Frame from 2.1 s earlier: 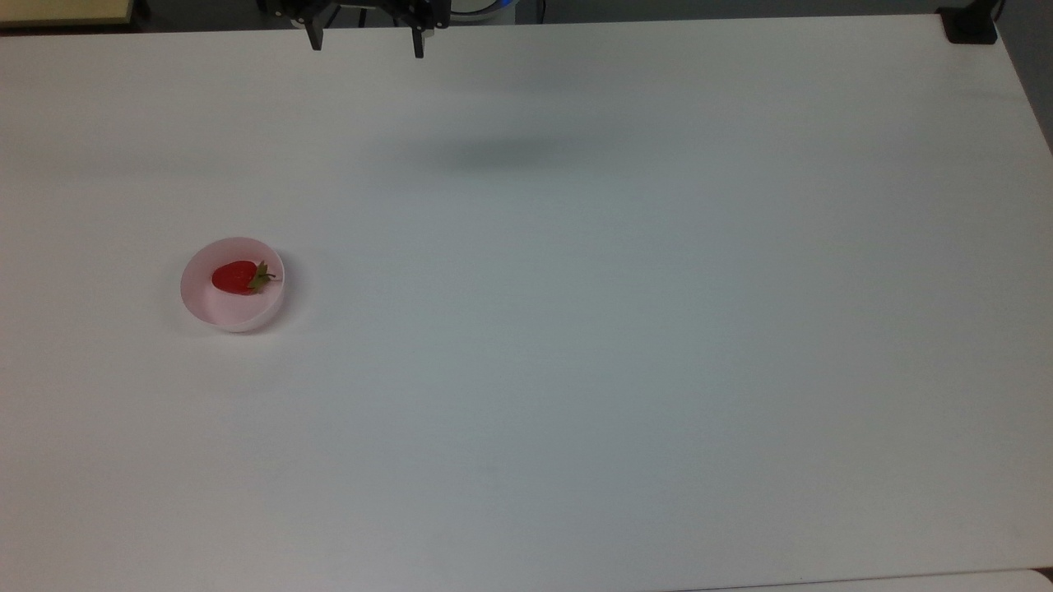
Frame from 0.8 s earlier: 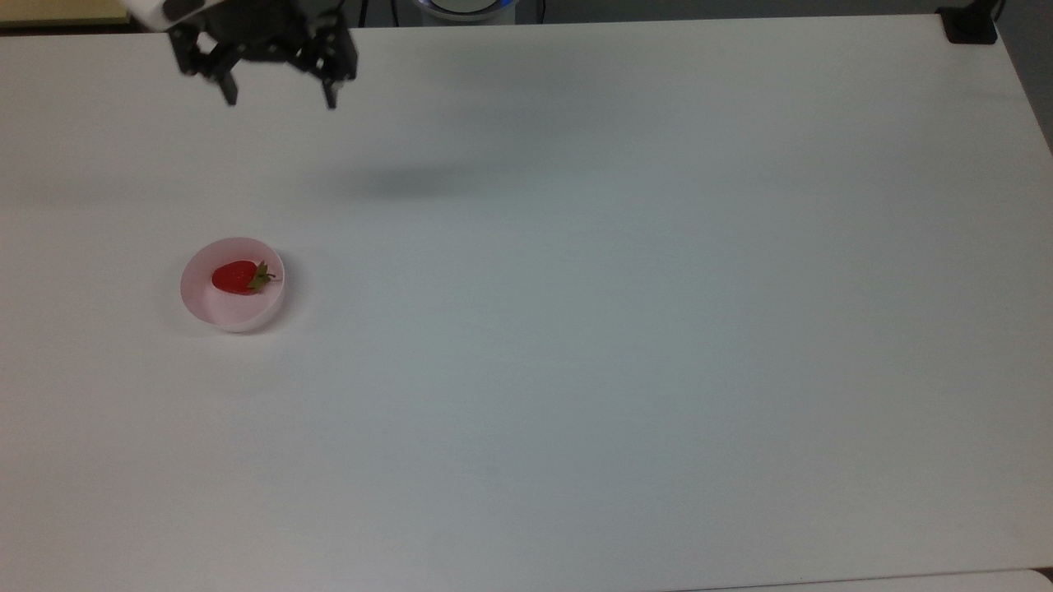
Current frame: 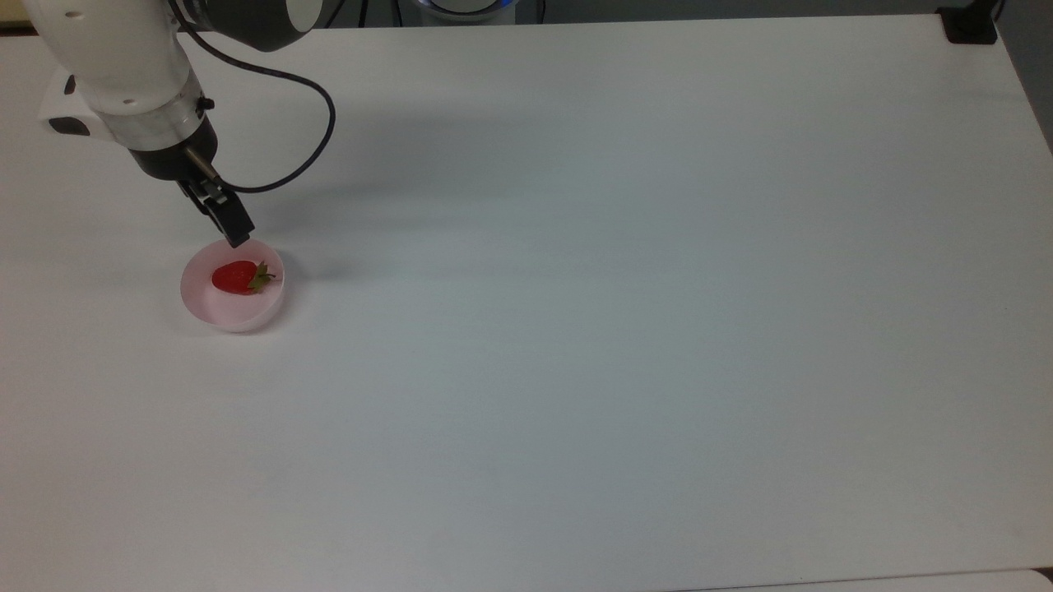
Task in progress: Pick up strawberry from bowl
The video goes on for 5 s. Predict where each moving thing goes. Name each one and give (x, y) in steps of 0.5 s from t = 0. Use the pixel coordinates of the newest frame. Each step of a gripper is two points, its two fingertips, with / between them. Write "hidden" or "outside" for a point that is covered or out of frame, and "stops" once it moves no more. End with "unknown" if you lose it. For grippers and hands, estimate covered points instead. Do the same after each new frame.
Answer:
red strawberry: (242, 278) (242, 278) (242, 281) (242, 281) (242, 281) (241, 280) (240, 281) (241, 285) (239, 292) (228, 303) (227, 307)
gripper: (196, 193)/(239, 239) (218, 226)/(242, 275) (225, 242)/(244, 284) (223, 243)/(242, 284) (226, 243)/(243, 285) (233, 253)/(248, 295) (233, 266)/(249, 308) (236, 267)/(252, 309) (247, 275)/(261, 311) (244, 284)/(253, 308) (236, 270)/(255, 316)

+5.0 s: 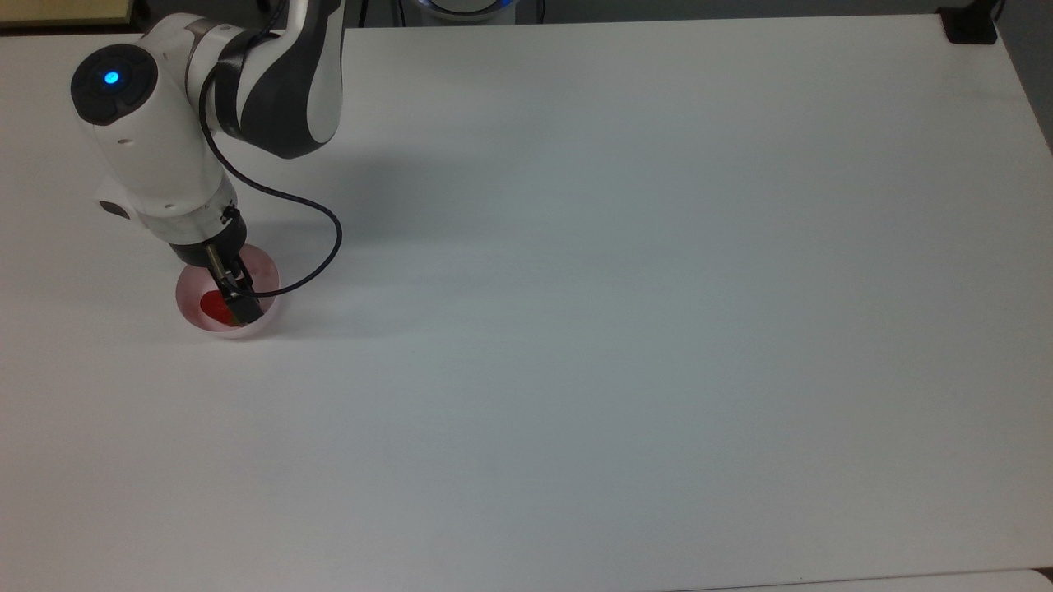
gripper: (237, 272)/(255, 315) (229, 264)/(236, 312) (220, 259)/(224, 308) (232, 241)/(259, 291) (200, 252)/(253, 277) (189, 266)/(254, 266) (201, 276)/(257, 269) (194, 281)/(253, 272) (195, 292)/(256, 283) (205, 295)/(254, 287) (210, 295)/(245, 290)

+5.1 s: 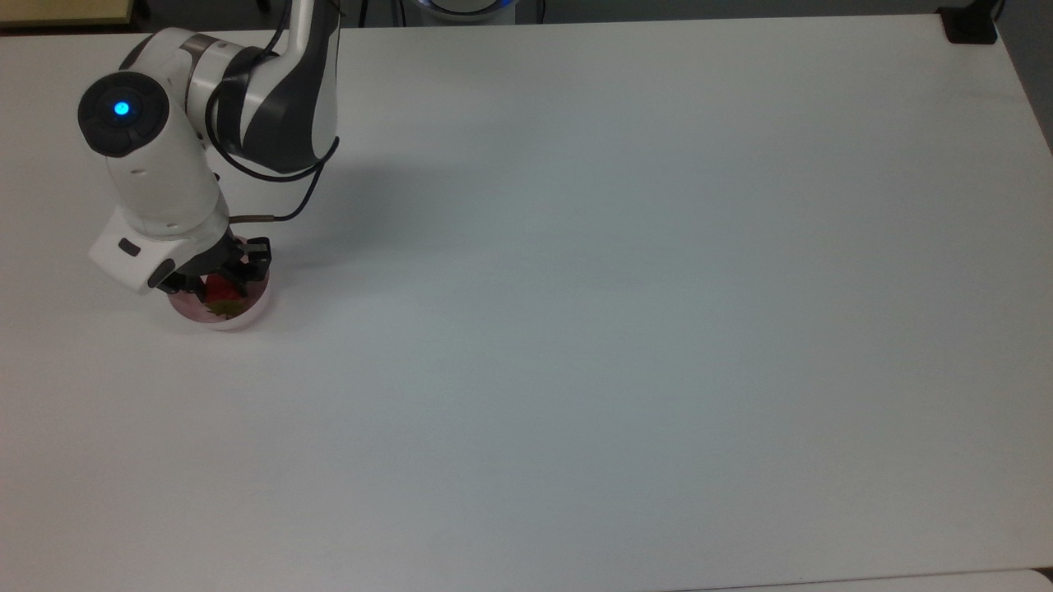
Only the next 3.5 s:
red strawberry: (224, 293) (238, 275) (252, 267) (137, 222) (78, 216) (58, 229) (49, 230) (49, 230)
gripper: (208, 296)/(242, 291) (216, 277)/(252, 273) (241, 269)/(277, 265) (123, 221)/(160, 220) (67, 204)/(109, 205) (34, 176)/(117, 180) (188, 132)/(279, 143) (327, 123)/(414, 147)

